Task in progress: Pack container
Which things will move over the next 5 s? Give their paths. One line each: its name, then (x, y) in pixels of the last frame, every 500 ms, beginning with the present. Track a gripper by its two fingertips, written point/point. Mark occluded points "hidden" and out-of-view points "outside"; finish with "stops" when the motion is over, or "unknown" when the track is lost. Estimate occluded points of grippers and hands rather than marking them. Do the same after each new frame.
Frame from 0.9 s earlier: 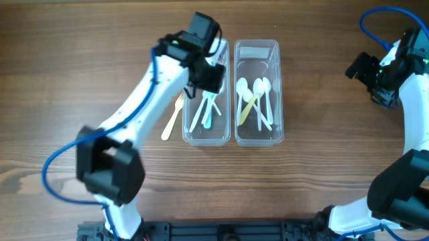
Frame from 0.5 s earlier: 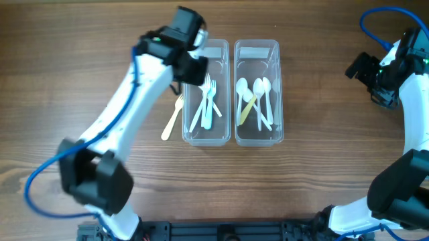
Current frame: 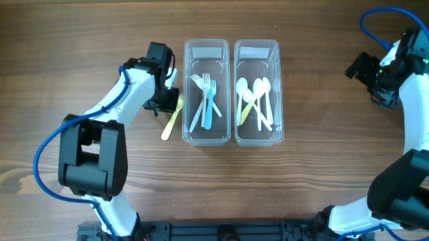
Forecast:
yellow plastic fork: (173, 116) (173, 116) (173, 116) (171, 116) (164, 115) (167, 108) (199, 88) (210, 118) stops
robot's left gripper: (160, 107)/(171, 109) (168, 115)/(180, 119) (167, 116)/(178, 121) (161, 115)/(172, 120) (161, 116)/(166, 118) (155, 99)/(157, 100) (202, 84)/(203, 85) (194, 82)/(226, 85) (84, 44)/(131, 35) (36, 78)/(90, 62) (39, 78)/(92, 62)
robot's right gripper: (348, 71)/(373, 90) (348, 71)/(373, 90) (348, 71)/(373, 90) (348, 71)/(373, 90) (348, 71)/(373, 90) (348, 71)/(373, 90) (348, 71)/(373, 90) (348, 71)/(373, 90) (367, 26)/(400, 34) (373, 44)/(425, 38) (369, 43)/(415, 39)

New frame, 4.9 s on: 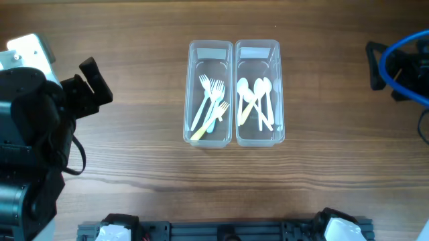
robot's left gripper: (39, 78)/(92, 62) (39, 78)/(92, 62) (39, 78)/(92, 62) (39, 78)/(92, 62) (39, 78)/(92, 62) (39, 78)/(92, 62) (39, 78)/(92, 62) (34, 97)/(85, 81) (90, 126)/(126, 118) (103, 137)/(136, 129) (104, 138)/(137, 130)
robot's right gripper: (369, 44)/(416, 40) (368, 40)/(412, 38) (360, 53)/(416, 44) (306, 122)/(342, 116) (300, 132)/(334, 127) (298, 133)/(331, 129) stops

